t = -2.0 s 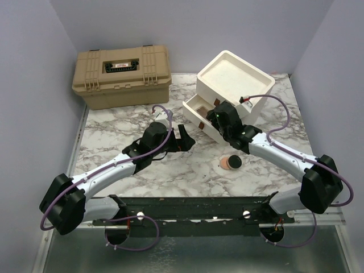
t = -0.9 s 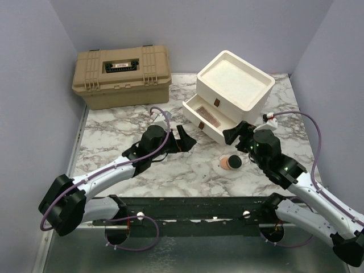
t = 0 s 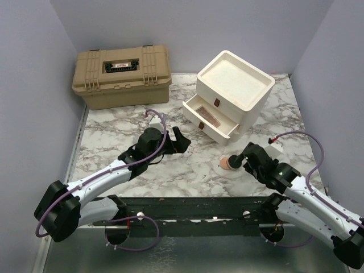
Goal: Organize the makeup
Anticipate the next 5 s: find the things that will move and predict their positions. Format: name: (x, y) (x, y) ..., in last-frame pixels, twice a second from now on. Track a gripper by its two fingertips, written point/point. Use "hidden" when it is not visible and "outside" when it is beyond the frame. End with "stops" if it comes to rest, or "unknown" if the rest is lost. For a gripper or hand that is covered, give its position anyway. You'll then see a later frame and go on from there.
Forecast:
black round compact: (234, 162) (234, 162) (234, 162) (234, 162) (235, 162) (235, 162) (234, 160) (229, 162) (226, 143) (223, 128) hidden
robot's left gripper: (174, 141)/(190, 141) (173, 140)/(190, 140) (173, 139)/(189, 140) (174, 140)/(190, 141) (174, 141)/(191, 142) (174, 141)/(191, 142) (174, 141)/(191, 142) (175, 141)/(191, 142) (180, 138)/(196, 138) (185, 135)/(200, 134) (186, 135)/(200, 134)
robot's right gripper: (239, 157)/(255, 167) (228, 159)/(242, 168) (231, 158)/(244, 167) (230, 158)/(240, 165) (228, 157)/(241, 164) (232, 158)/(243, 164) (231, 157)/(242, 162) (224, 160)/(236, 162) (219, 147)/(230, 145) (218, 123)/(231, 123) (217, 119)/(230, 121)

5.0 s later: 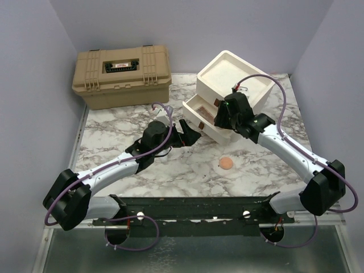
robot's left gripper: (186, 135)/(200, 134) (186, 135)/(200, 134) (186, 137)/(200, 135) (185, 138)/(199, 136) (185, 139)/(199, 137) (185, 140)/(199, 138) (185, 140)/(199, 138) (185, 139)/(199, 137) (185, 139)/(199, 138) (185, 140)/(199, 139) (186, 143)/(200, 142)
robot's right gripper: (217, 120)/(230, 121) (220, 118)/(233, 121) (218, 120)/(230, 125) (217, 120)/(230, 125) (217, 121)/(230, 125) (217, 121)/(232, 125) (215, 122)/(230, 125) (211, 128)/(226, 127) (210, 145)/(222, 137) (215, 147)/(227, 145) (236, 152)/(248, 156)

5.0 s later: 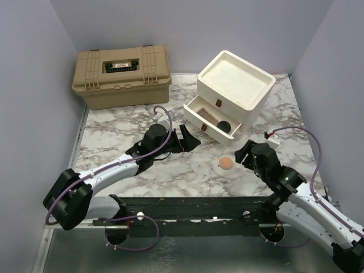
peach makeup puff: (226, 163) (226, 163) (226, 163) (226, 163) (226, 163) (226, 163) (225, 163) (224, 162) (224, 164) (221, 164) (218, 164)
robot's left gripper: (186, 143)/(200, 142) (187, 143)/(201, 141) (187, 142)/(201, 141) (184, 138)/(197, 136) (183, 138)/(197, 136) (182, 140)/(196, 137) (181, 139)/(194, 135) (181, 139)/(194, 135) (181, 139)/(194, 135) (181, 139)/(194, 136) (182, 142)/(195, 138)
robot's right gripper: (236, 152)/(247, 156) (230, 161)/(240, 165) (227, 163)/(235, 167) (226, 161)/(233, 165) (227, 162)/(234, 167) (228, 160)/(234, 165) (231, 160)/(236, 164) (228, 160)/(231, 162) (230, 162)/(230, 162) (227, 163)/(227, 163) (223, 161)/(223, 161)

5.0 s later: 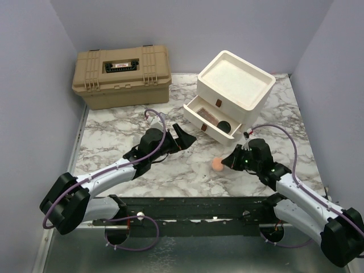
peach makeup puff: (217, 164) (214, 156) (217, 137) (221, 127) (221, 124) (218, 118) (215, 116) (213, 119) stops
robot's left gripper: (182, 142)/(195, 138) (182, 142)/(196, 139) (183, 142)/(196, 138) (184, 141)/(197, 138) (183, 141)/(197, 138) (182, 142)/(195, 139) (183, 143)/(196, 139) (185, 142)/(199, 139) (192, 142)/(205, 139) (200, 141)/(213, 138) (203, 135)/(216, 134)
robot's right gripper: (223, 161)/(223, 161) (218, 156)/(218, 156) (221, 133)/(221, 133) (229, 124)/(229, 124) (227, 121)/(227, 121) (224, 119)/(225, 119) (221, 113)/(223, 115) (219, 112)/(223, 115) (215, 107)/(223, 108) (217, 87)/(233, 88) (214, 90)/(231, 91)

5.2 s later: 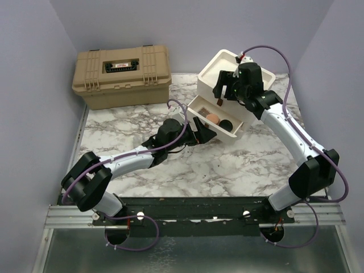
peach makeup puff: (213, 119) (213, 119) (213, 119) (212, 120) (212, 120) (213, 119) (215, 117) (217, 115) (220, 113) hidden hidden
white drawer with brown tab: (214, 119) (214, 119) (214, 119) (214, 119) (213, 119) (214, 119) (216, 118) (218, 115) (220, 114) stops
brown eyeshadow palette: (210, 117) (210, 117) (210, 117) (210, 117) (209, 117) (210, 116) (212, 115) (214, 112) (216, 110) hidden hidden
robot's left gripper: (203, 135)/(216, 133) (206, 133)/(220, 134) (203, 131)/(218, 136) (204, 127)/(220, 133) (208, 130)/(223, 137) (205, 127)/(221, 134) (209, 124)/(225, 131) (211, 121)/(227, 126) (215, 118)/(230, 122) (218, 117)/(232, 120) (216, 123)/(230, 128)
robot's right gripper: (214, 90)/(230, 91) (213, 92)/(229, 93) (213, 91)/(229, 93) (211, 93)/(228, 93) (211, 94)/(227, 94) (211, 94)/(227, 94) (212, 94)/(227, 94) (212, 93)/(227, 94) (212, 91)/(226, 96) (214, 87)/(228, 93) (209, 100)/(223, 105)

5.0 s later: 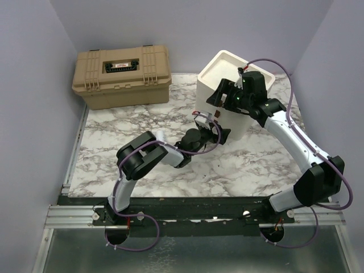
white drawer with brown tab: (221, 114) (221, 114) (221, 114) (220, 114) (219, 117) (217, 118) stops
robot's left gripper: (215, 123)/(229, 129) (211, 124)/(224, 130) (208, 125)/(221, 131) (206, 127)/(219, 133) (205, 126)/(218, 131) (205, 131)/(217, 135) (205, 135)/(214, 137) (204, 128)/(211, 129) stops
robot's right gripper: (209, 100)/(223, 105) (213, 95)/(228, 97) (220, 87)/(237, 89) (217, 97)/(234, 97) (216, 103)/(231, 102) (213, 105)/(228, 105) stops

